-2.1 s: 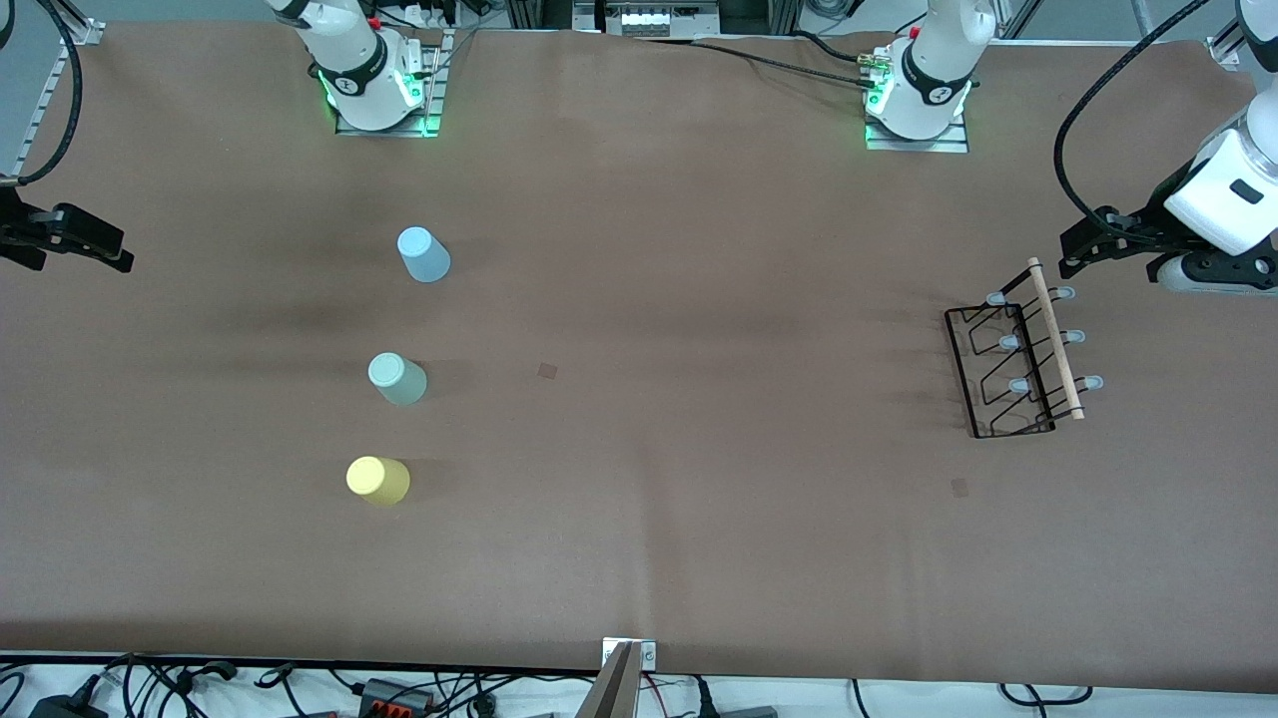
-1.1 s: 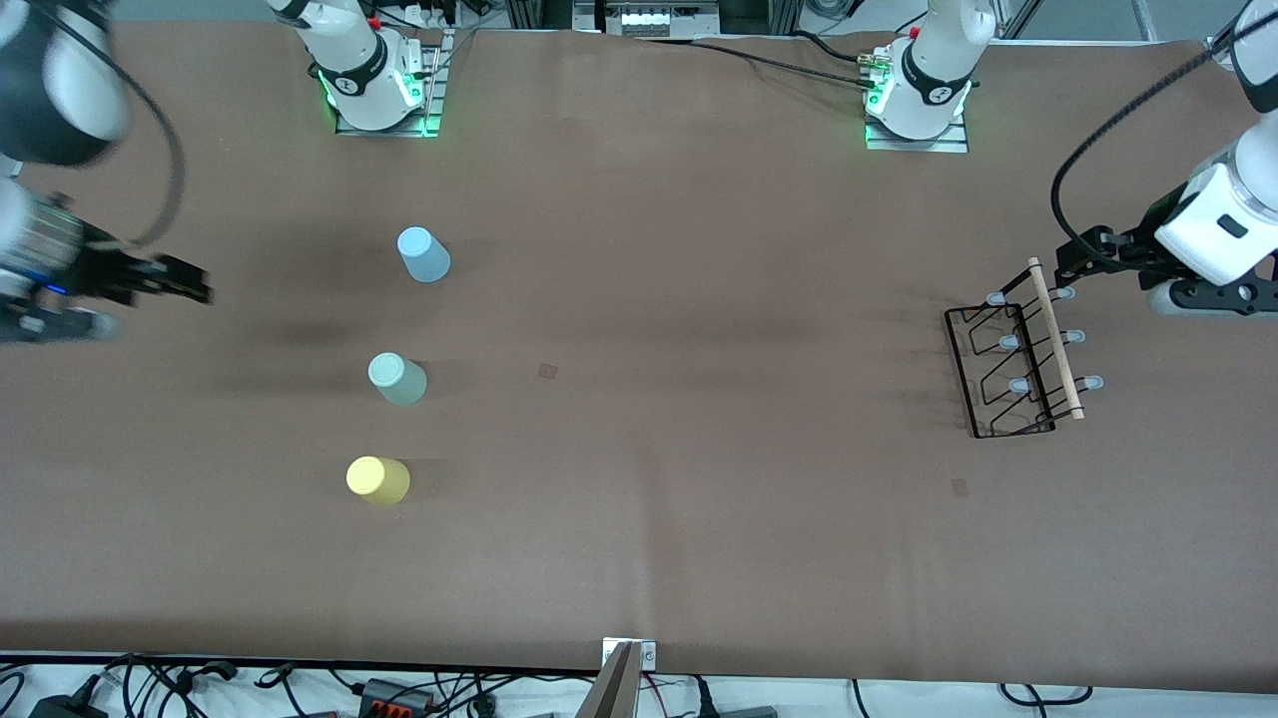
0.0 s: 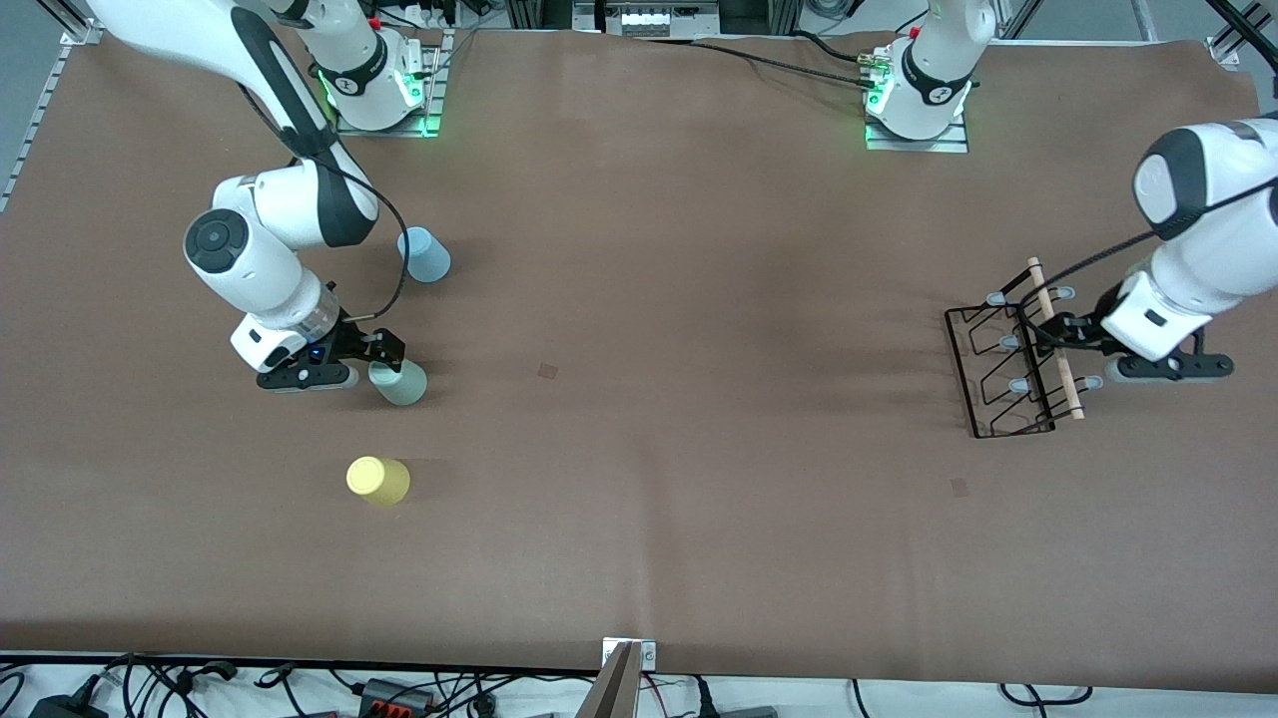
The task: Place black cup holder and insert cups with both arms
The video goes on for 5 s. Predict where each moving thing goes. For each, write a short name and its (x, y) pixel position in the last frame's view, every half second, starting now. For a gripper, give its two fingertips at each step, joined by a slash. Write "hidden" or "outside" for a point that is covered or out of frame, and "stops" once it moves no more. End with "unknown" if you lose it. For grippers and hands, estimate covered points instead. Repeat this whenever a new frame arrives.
black wire cup holder with wooden handle: (1018, 359) (1018, 359) (1018, 359) (1019, 360) (1022, 362) (1040, 376) (992, 378) (884, 358) (775, 338) (710, 328) (683, 327)
pale green cup: (397, 377) (397, 377) (397, 377) (397, 379) (395, 381) (384, 373) (343, 324) (336, 313) (329, 302) stops
robot's left gripper: (1041, 351)/(1101, 350) (1035, 334)/(1083, 332) (1030, 328)/(1065, 327) (1031, 326)/(1052, 325) (1040, 328)/(1050, 328) (1072, 341)/(1084, 341) (993, 334)/(1006, 335) (820, 286)/(832, 285) (745, 281)/(756, 281) (708, 294)/(719, 294) (678, 294)/(688, 295)
robot's right gripper: (342, 373)/(396, 369) (362, 376)/(413, 372) (366, 376)/(417, 371) (373, 379)/(409, 376) (373, 379)/(409, 376) (365, 376)/(402, 372) (311, 316)/(354, 310) (296, 293)/(341, 287) stops

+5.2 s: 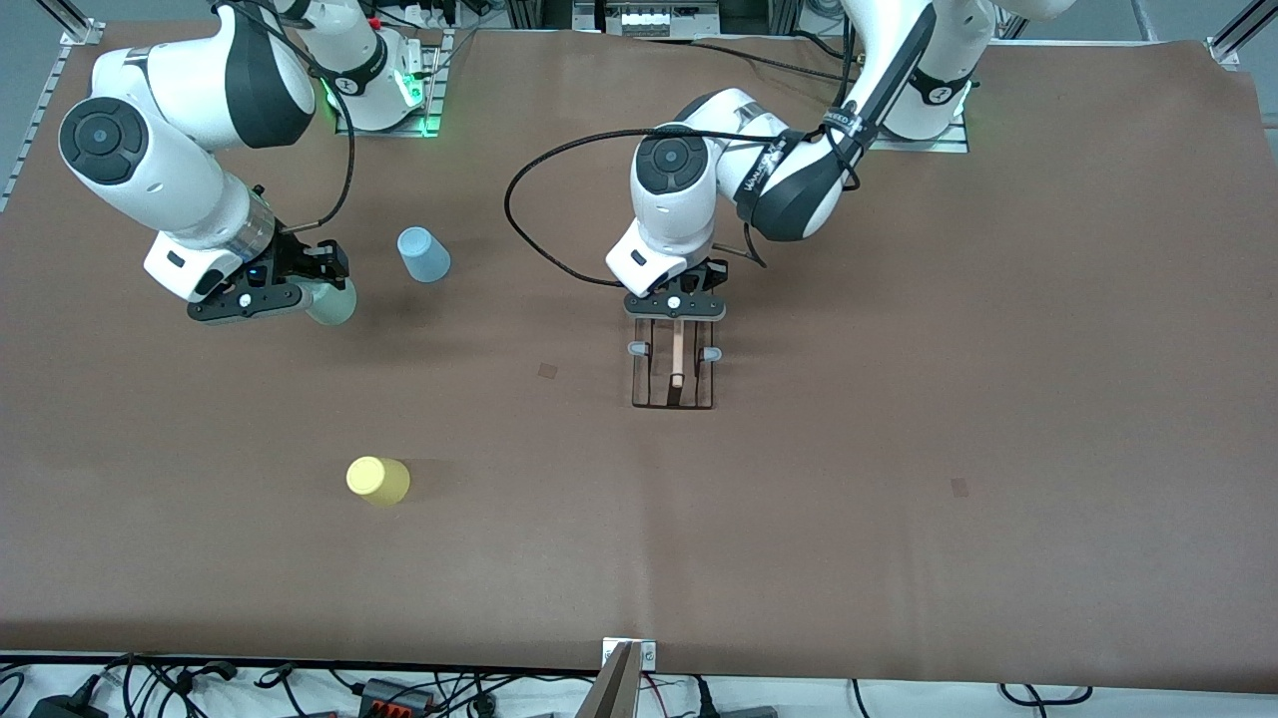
pale green cup: (326, 297) (326, 297) (365, 290) (511, 261) (611, 258) (638, 264) (646, 273) (647, 282) stops
robot's left gripper: (675, 292)/(685, 293) (667, 292)/(685, 293) (687, 296)/(747, 294) (836, 288)/(908, 293) (994, 305)/(1065, 325) (1026, 304)/(1097, 319) (1019, 297)/(1092, 310) (1040, 302)/(1115, 304) (1061, 279)/(1142, 282) (1044, 264)/(1125, 270) (1055, 257)/(1138, 262)
robot's right gripper: (294, 292)/(338, 285) (294, 292)/(339, 285) (333, 282)/(378, 281) (485, 244)/(528, 254) (601, 242)/(642, 252) (619, 257)/(659, 266) (622, 257)/(663, 266) (602, 270)/(659, 281) (417, 359)/(480, 363) (328, 440)/(388, 431) (339, 471)/(395, 461)

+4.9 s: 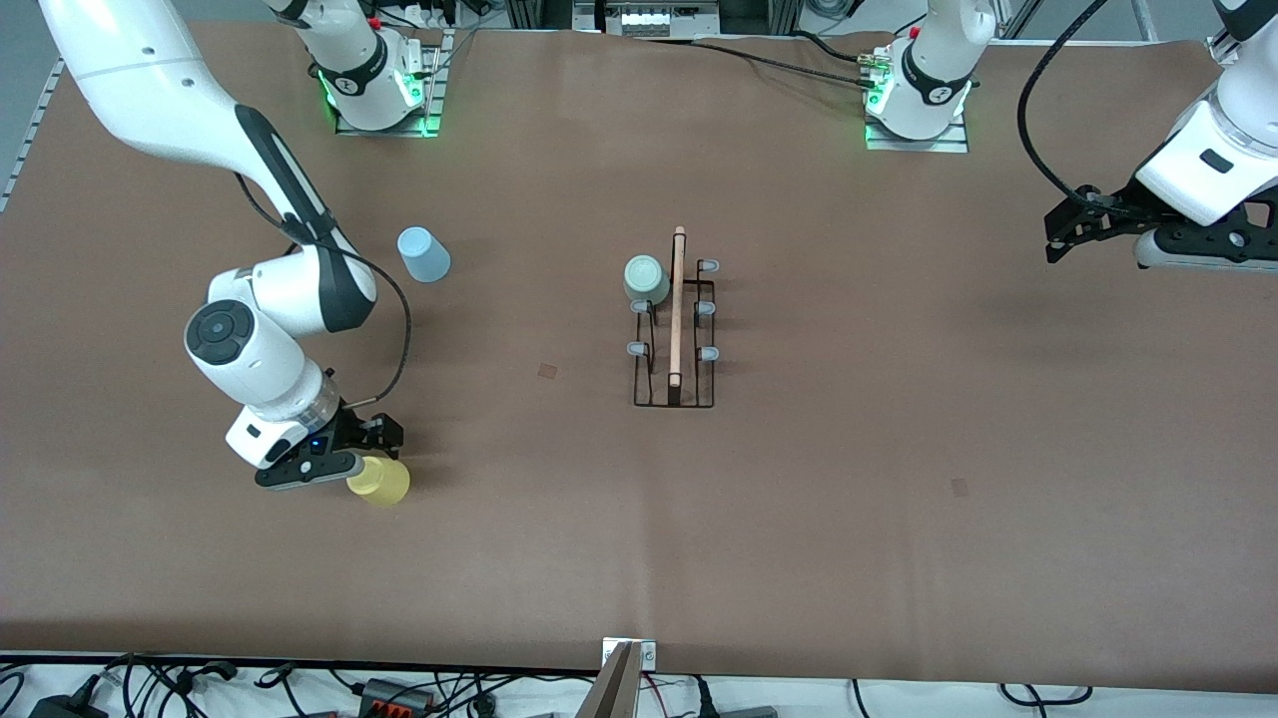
yellow cup: (377, 481) (377, 481) (376, 483) (457, 411) (545, 358) (621, 350) (638, 355) stops
robot's right gripper: (334, 466)/(392, 455) (336, 481)/(391, 472) (349, 485)/(388, 477) (352, 442)/(396, 438) (533, 330)/(577, 335) (605, 340)/(647, 348) (619, 345)/(659, 351) (600, 351)/(657, 361) (482, 363)/(546, 381) (154, 306)/(232, 311) (17, 243)/(101, 252)

